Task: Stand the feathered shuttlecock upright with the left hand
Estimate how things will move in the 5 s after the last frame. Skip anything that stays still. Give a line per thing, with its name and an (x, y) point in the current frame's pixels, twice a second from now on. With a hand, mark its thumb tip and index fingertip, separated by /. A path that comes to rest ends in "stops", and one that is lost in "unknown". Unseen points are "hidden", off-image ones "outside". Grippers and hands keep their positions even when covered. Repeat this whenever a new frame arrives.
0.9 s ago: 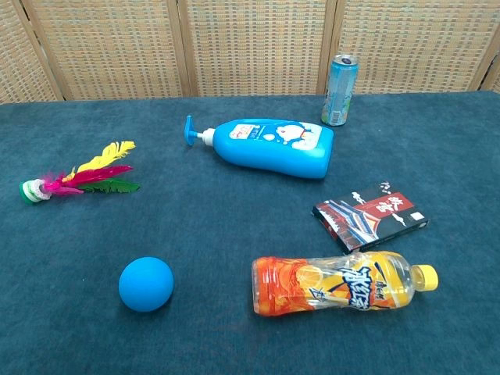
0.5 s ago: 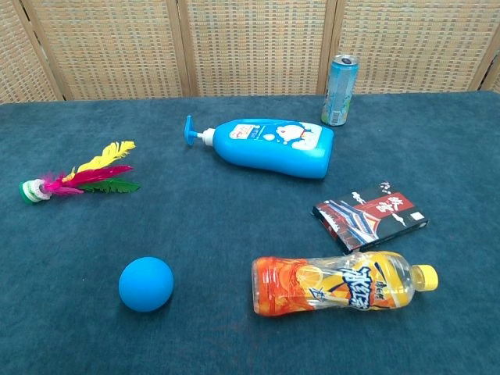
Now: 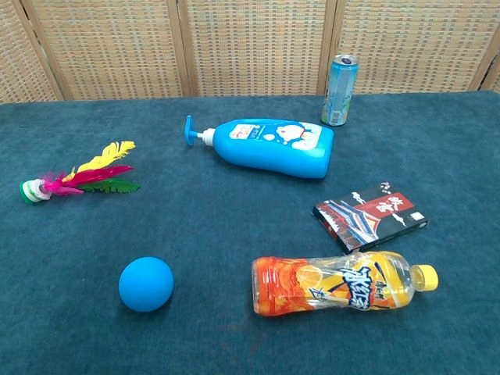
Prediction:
multicoloured feathered shuttlecock: (82, 177) (82, 177) (82, 177) (82, 177) (82, 177) (82, 177) (82, 177) (80, 174) (80, 156) (78, 136) (79, 138)
left robot hand: outside outside outside (84, 165)/(91, 138) (103, 177)/(110, 153) (119, 182)/(123, 161) (125, 179)/(126, 166) (123, 173)/(122, 166) (107, 148)/(103, 140) (77, 113)/(70, 105) (65, 109)/(57, 102)

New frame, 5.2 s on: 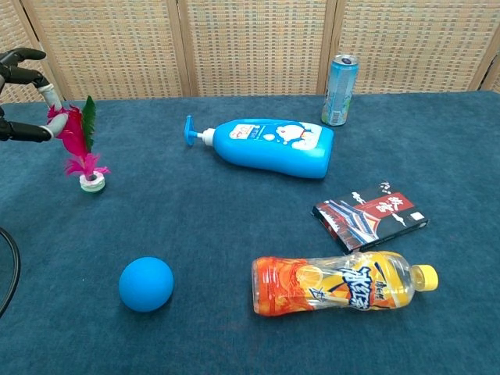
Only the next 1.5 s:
multicoloured feathered shuttlecock: (80, 145) (70, 158) (70, 152) (70, 152)
left robot hand: (66, 116)/(59, 108) (69, 136)/(38, 51) (31, 98)/(0, 23) outside

